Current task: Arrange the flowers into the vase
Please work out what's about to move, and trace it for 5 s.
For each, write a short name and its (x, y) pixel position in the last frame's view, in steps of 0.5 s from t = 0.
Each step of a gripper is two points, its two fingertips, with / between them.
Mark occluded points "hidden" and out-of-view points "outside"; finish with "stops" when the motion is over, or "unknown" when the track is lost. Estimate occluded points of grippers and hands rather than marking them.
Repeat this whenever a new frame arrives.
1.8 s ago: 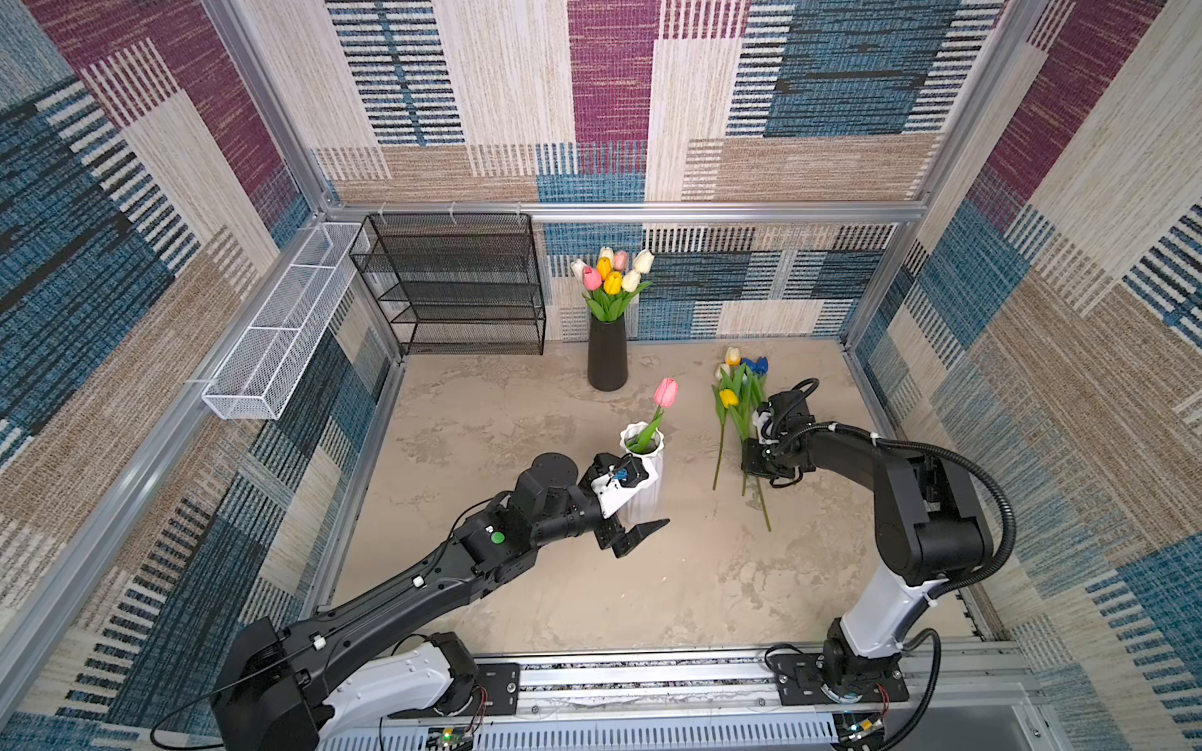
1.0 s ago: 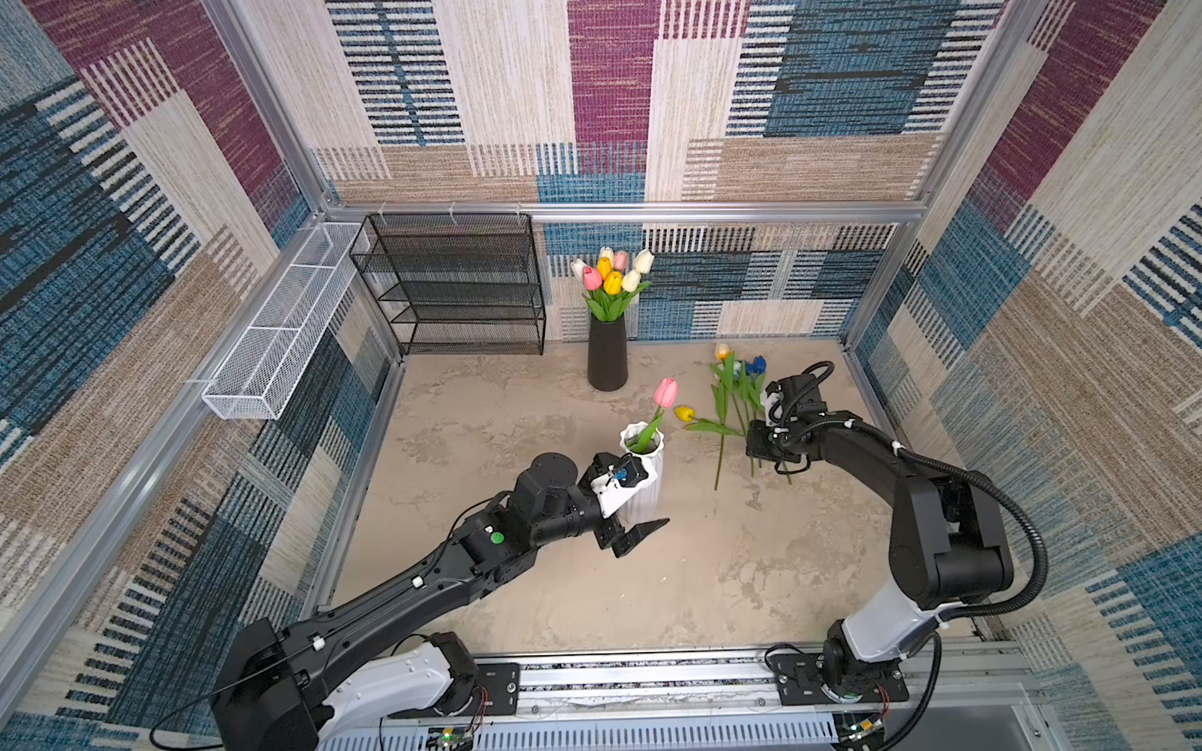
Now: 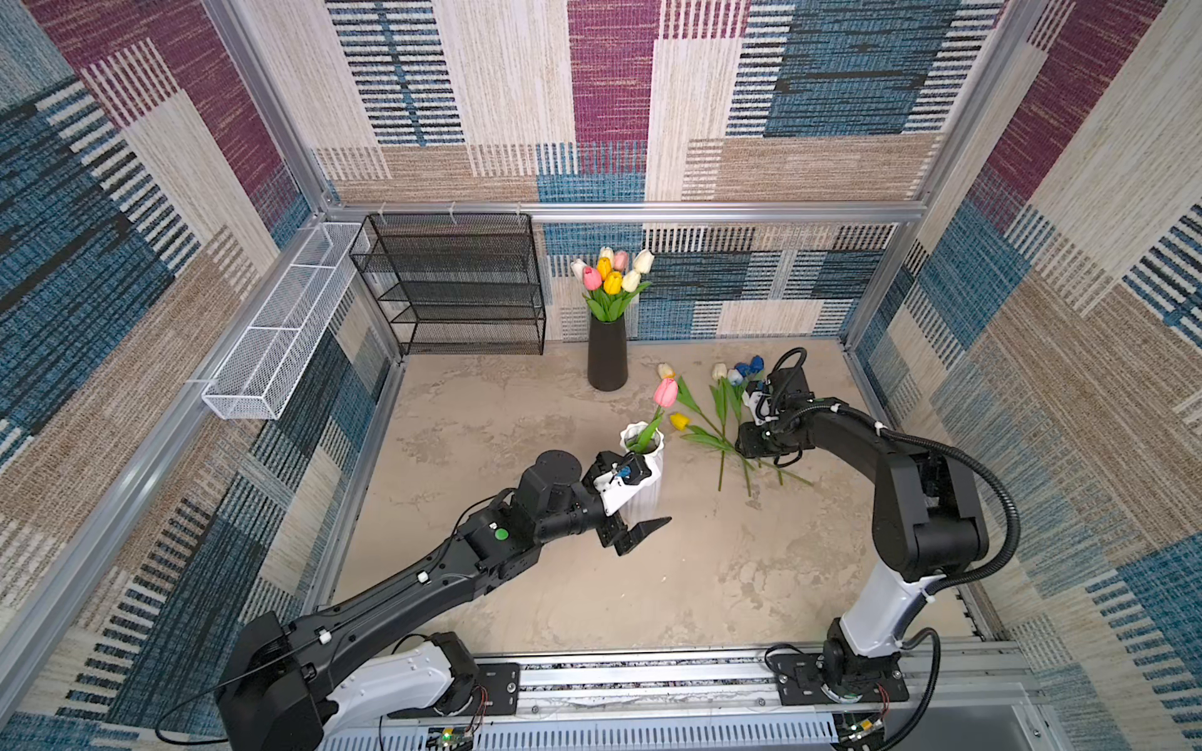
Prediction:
yellow tulip: (729, 447) (731, 437) (733, 428) (733, 401) (717, 318) (673, 304) (652, 323) (642, 351) (614, 345) (593, 358) (586, 362)
orange tulip: (699, 411) (708, 409) (717, 407) stops
robot's left gripper: (645, 468)/(668, 519) (645, 466)/(670, 517) (646, 467)/(670, 518) (638, 461)/(664, 512) (582, 425)/(617, 458) (582, 426)/(612, 455) (581, 431)/(612, 461) (582, 433)/(612, 462) (582, 429)/(613, 459) (569, 414)/(602, 441) (559, 386)/(597, 399)
robot's right gripper: (737, 448)/(755, 447) (739, 460)/(749, 459) (738, 469)/(739, 469) (733, 435)/(733, 435) (716, 364)/(716, 363) (658, 360)/(659, 359) (645, 372)/(645, 371) (642, 397)/(643, 397) (639, 415)/(642, 411) (657, 414)/(658, 414) (665, 412)/(667, 410)

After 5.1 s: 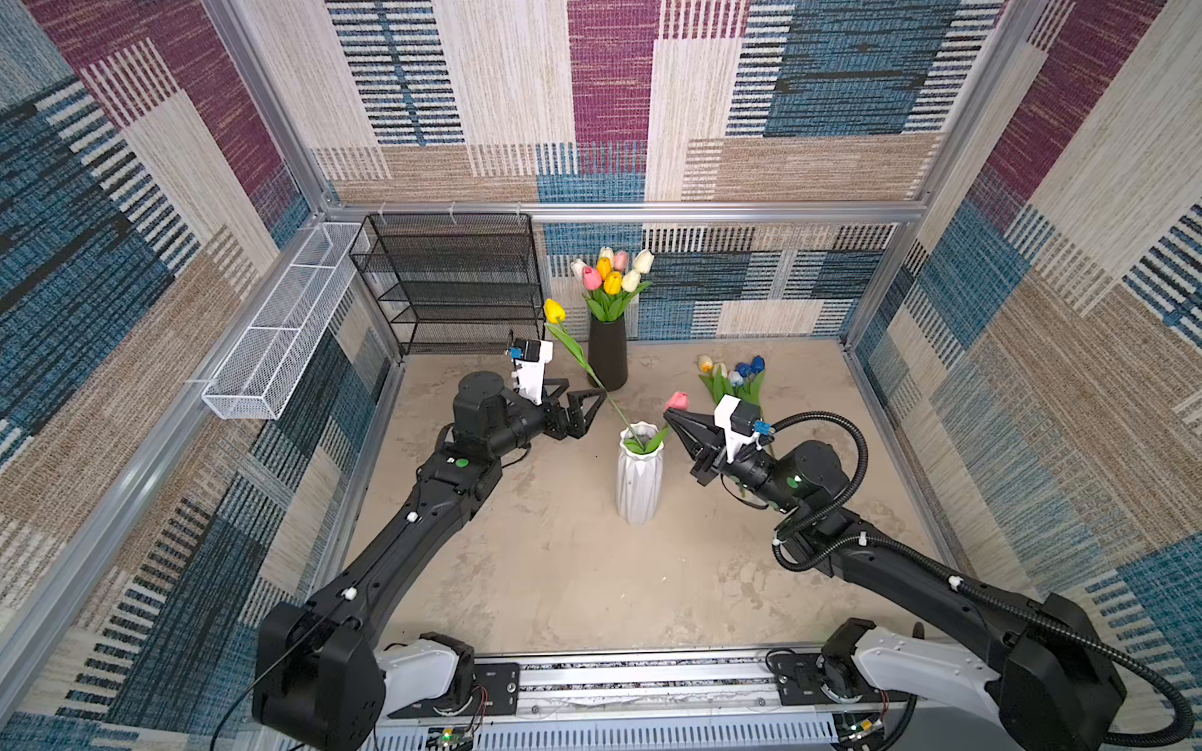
yellow tulip: (586, 362) (586, 362) (594, 355) (599, 338) (624, 338) (639, 351) (642, 359) (647, 379) (654, 413) (643, 439) (640, 443)
robot's left gripper: (568, 383)/(604, 393) (595, 378)/(616, 381) (607, 375)/(613, 376) (616, 367)/(618, 367) (636, 364)/(638, 365) (642, 376)/(644, 378) (642, 377)/(645, 379) (652, 393)/(654, 395) (649, 408)/(655, 414) (615, 407)/(645, 440) (612, 464)/(636, 508)
robot's right gripper: (666, 414)/(668, 411) (681, 418)/(684, 414) (680, 421)/(685, 415) (676, 423)/(682, 416) (679, 426)/(685, 419) (679, 429)/(685, 421) (683, 433)/(689, 425) (683, 432)/(690, 424) (684, 435)/(693, 424) (745, 392)/(762, 384) (762, 394)/(769, 395)

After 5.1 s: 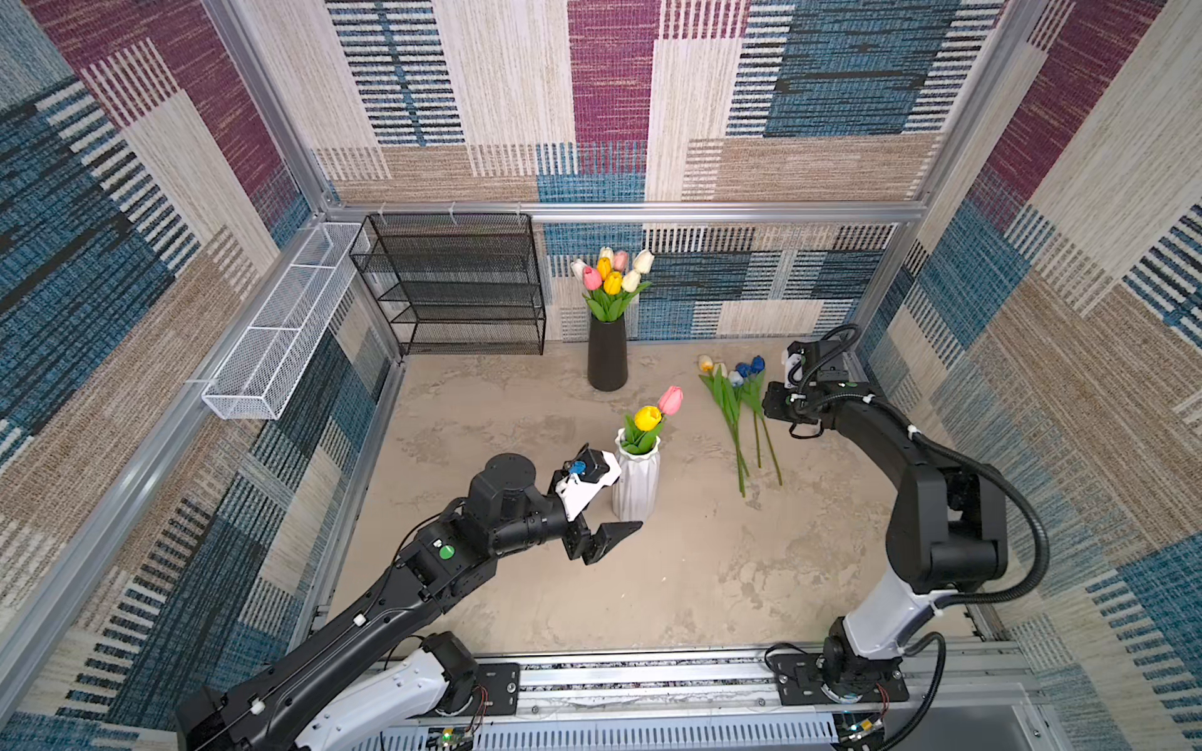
blue tulip: (759, 413) (759, 413) (766, 379) (777, 326) (728, 342) (698, 359) (676, 371) (654, 383) (648, 410) (646, 436) (648, 436)
robot's left gripper: (617, 478)/(639, 523) (629, 481)/(650, 523) (620, 470)/(644, 513) (599, 434)/(631, 470) (576, 426)/(607, 449) (577, 430)/(607, 453) (578, 435)/(608, 458) (578, 438)/(608, 460) (581, 435)/(610, 457) (581, 409)/(614, 435) (581, 454)/(614, 501)
robot's right gripper: (763, 404)/(772, 405) (761, 437)/(770, 437) (767, 419)/(768, 419) (776, 368)/(776, 368) (700, 400)/(701, 399) (672, 389)/(672, 388) (661, 396)/(661, 395) (647, 420)/(647, 419) (648, 426)/(659, 408) (678, 388)/(707, 356) (779, 362)/(788, 364)

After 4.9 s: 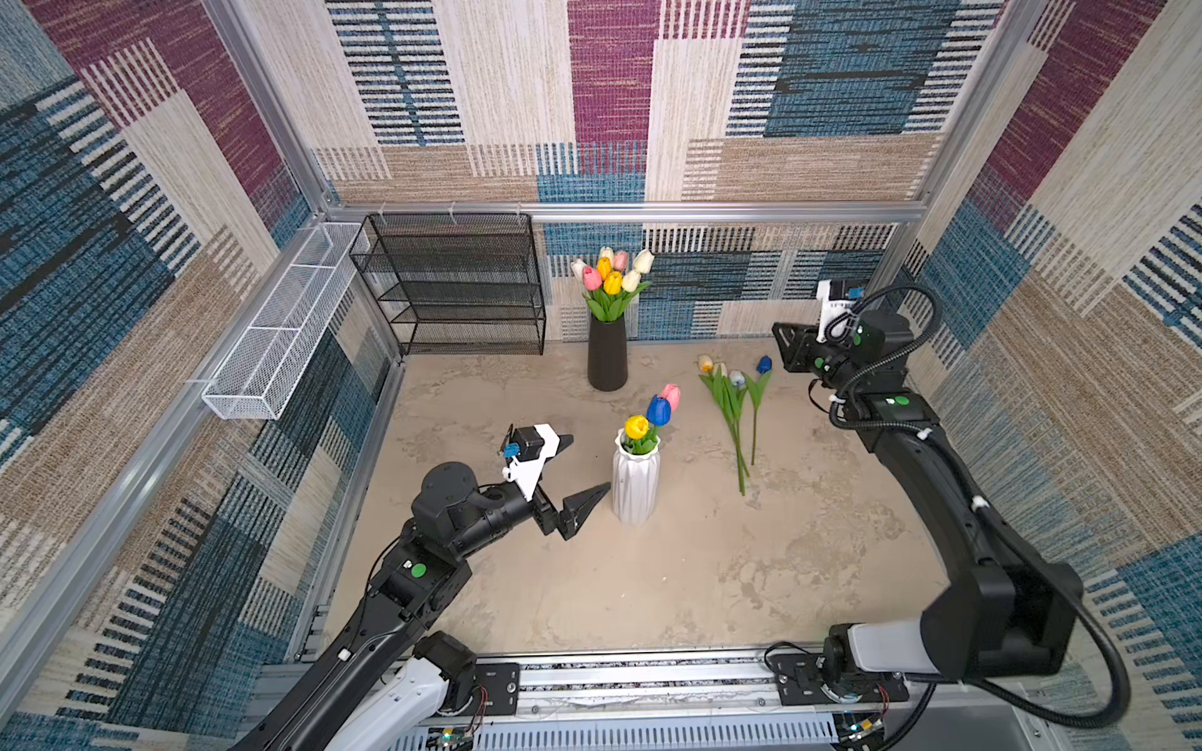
blue tulip: (757, 400) (757, 400) (761, 402) (772, 413) (781, 364) (761, 315) (770, 317) (773, 319) (775, 319) (774, 319) (753, 322)
robot's left gripper: (574, 440)/(609, 485) (617, 503)/(643, 551) (609, 497)/(638, 547) (608, 493)/(639, 542) (575, 435)/(618, 472) (603, 415)/(640, 453) (633, 405)/(660, 444) (647, 403)/(665, 430) (653, 406)/(665, 425) (654, 405)/(662, 418) (646, 392)/(655, 404)
robot's right gripper: (776, 326)/(785, 327) (764, 402)/(776, 405) (757, 410)/(769, 412) (766, 411)/(767, 411) (780, 377)/(781, 377) (755, 343)/(756, 343) (762, 348)/(762, 347) (764, 349)/(764, 348) (767, 348)/(768, 347) (767, 348)/(767, 348) (743, 350)/(744, 350)

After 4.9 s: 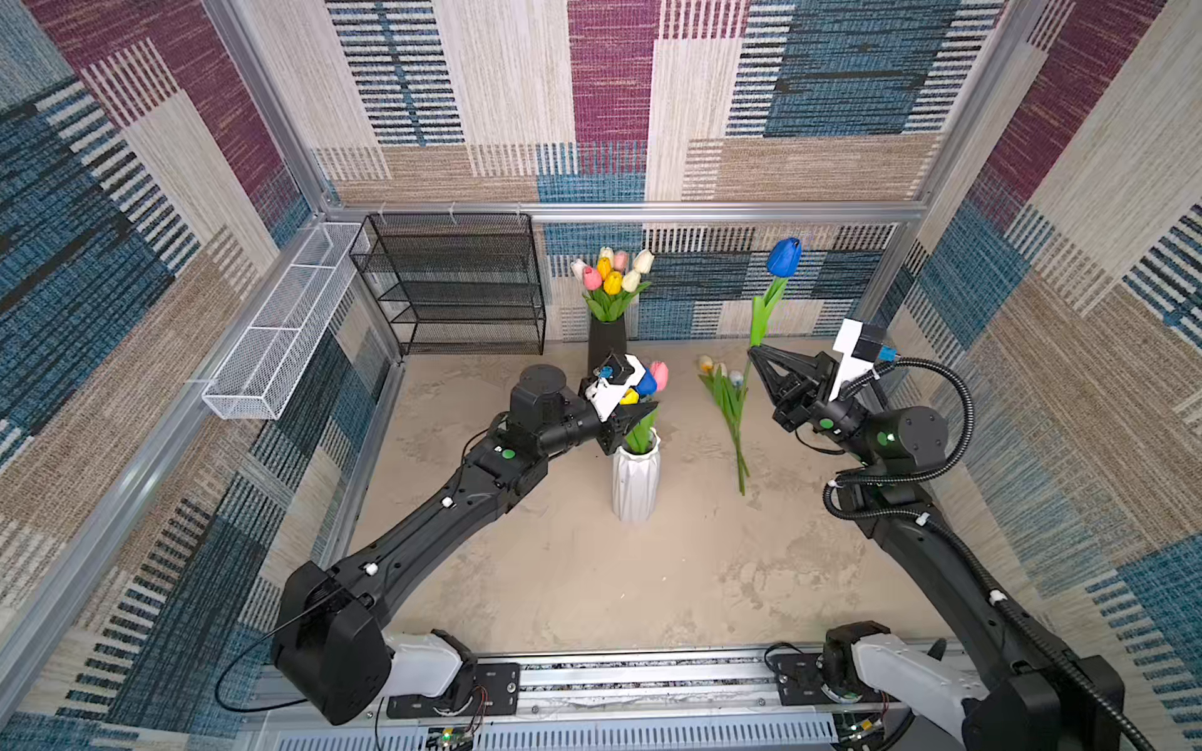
blue tulip: (761, 321) (701, 330) (677, 346) (661, 365) (659, 396) (651, 426) stops
white tulip: (738, 421) (738, 421) (738, 421) (738, 421) (738, 421) (738, 421) (738, 421) (738, 421) (740, 417) (743, 410) (750, 365)
robot's right gripper: (752, 349)/(752, 348) (692, 359)/(692, 358) (667, 370)/(667, 369) (658, 383)/(658, 383) (654, 410)/(664, 393) (664, 418)/(686, 394) (748, 336)/(777, 329) (748, 421)/(759, 424) (734, 431)/(741, 432) (741, 422)/(742, 422) (758, 359)/(758, 359)

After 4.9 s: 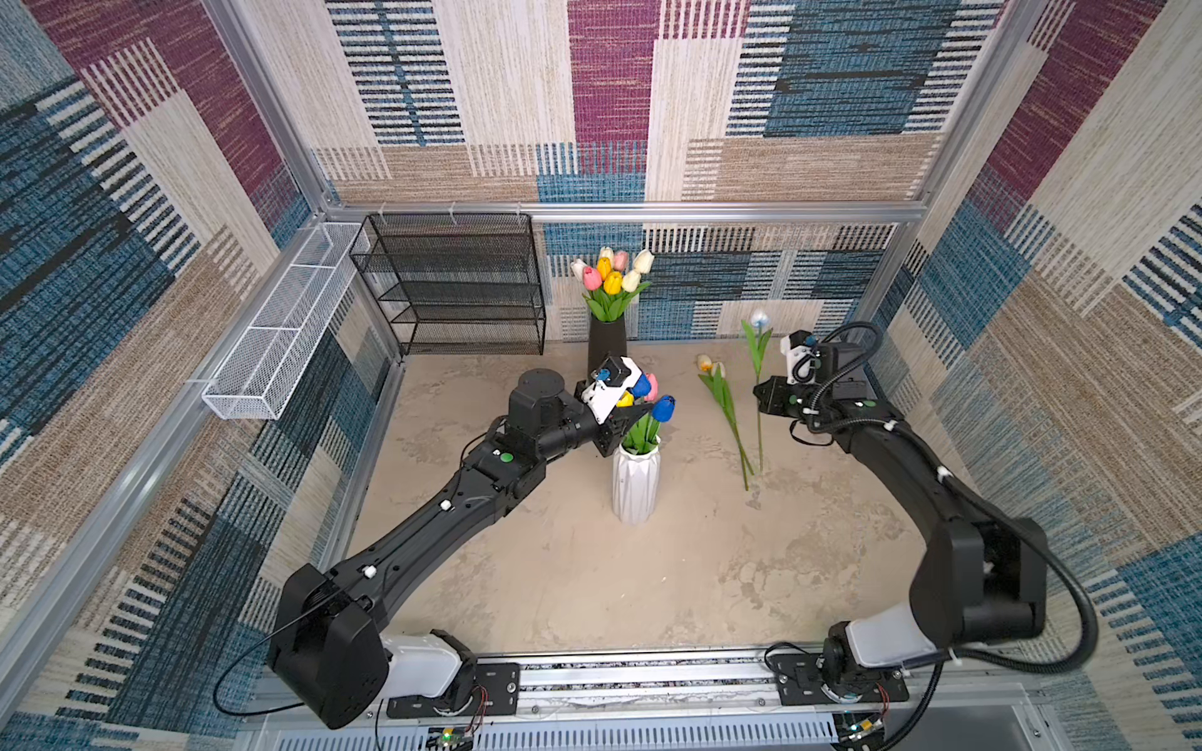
white tulip: (759, 372) (727, 348) (696, 349) (675, 366) (664, 380) (663, 388) (673, 384) (682, 374) (674, 373) (670, 373) (707, 348)
robot's right gripper: (755, 389)/(755, 389) (700, 376)/(701, 375) (671, 392)/(672, 391) (662, 393)/(662, 392) (654, 414)/(654, 413) (656, 421)/(656, 420) (663, 409)/(663, 409) (661, 405)/(661, 404) (664, 396)/(664, 396) (666, 404)/(667, 403) (687, 383)/(688, 382)

